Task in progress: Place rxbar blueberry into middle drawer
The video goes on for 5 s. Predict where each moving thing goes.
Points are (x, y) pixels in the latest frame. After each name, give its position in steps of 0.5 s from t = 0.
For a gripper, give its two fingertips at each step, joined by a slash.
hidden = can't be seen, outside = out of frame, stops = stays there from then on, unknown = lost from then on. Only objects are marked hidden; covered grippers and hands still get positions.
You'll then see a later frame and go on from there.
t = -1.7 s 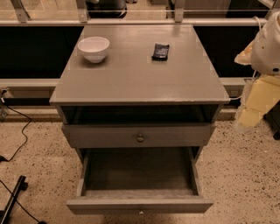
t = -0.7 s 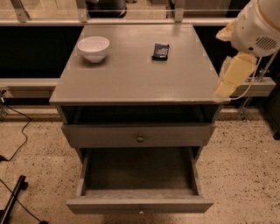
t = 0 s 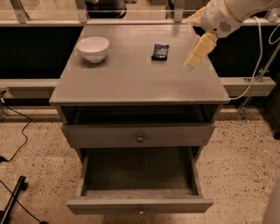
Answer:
robot gripper with yellow fingers: (187, 68)/(187, 21) (179, 62)/(183, 20) (173, 60)/(182, 21) (168, 59)/(182, 22) (162, 59)/(182, 26) (157, 58)/(183, 32) (157, 55)/(177, 39) (162, 52)/(168, 47) (160, 54)/(170, 45) (155, 57)/(173, 40) (155, 57)/(166, 44)

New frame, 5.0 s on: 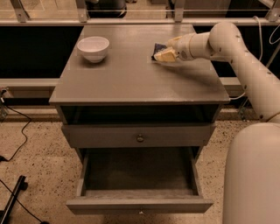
dark blue rxbar snack bar: (161, 52) (161, 52) (161, 52) (161, 52) (161, 53) (161, 52) (160, 53) (155, 51) (147, 50) (140, 53) (145, 62)
robot gripper with yellow fingers: (155, 57)/(166, 44) (159, 54)/(163, 49) (161, 54)/(163, 53) (157, 60)/(164, 47) (156, 61)/(162, 47) (158, 57)/(161, 52) (156, 54)/(158, 52) (150, 49)/(152, 46) (143, 40)/(144, 38) (139, 38)/(140, 35) (142, 48)/(143, 45)

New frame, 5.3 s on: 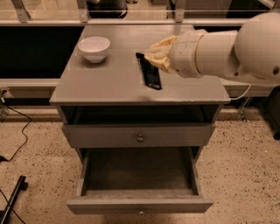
dark blue rxbar snack bar: (149, 71) (158, 82) (156, 91) (174, 124) (189, 150) (185, 149) (181, 149) (177, 160) (176, 164) (176, 166) (174, 169)
robot gripper with yellow fingers: (145, 57)/(146, 54) (156, 62)/(157, 59) (157, 71)/(158, 67) (175, 110)/(176, 106) (188, 136)/(189, 133) (185, 138)/(185, 136) (181, 141)/(182, 139) (178, 151)/(179, 149) (177, 157)/(178, 155) (175, 160)/(176, 158) (173, 162)/(174, 160)

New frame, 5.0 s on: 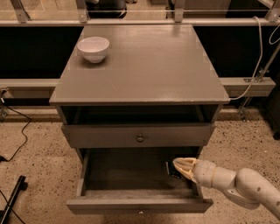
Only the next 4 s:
dark blue rxbar snack bar: (174, 169) (171, 170) (168, 172) (166, 172) (164, 172) stops
robot gripper with yellow fingers: (173, 162)/(174, 160) (170, 164)/(171, 162) (167, 166)/(168, 164) (164, 166)/(165, 164) (162, 166)/(162, 164) (160, 165)/(161, 164) (161, 163)/(162, 161) stops

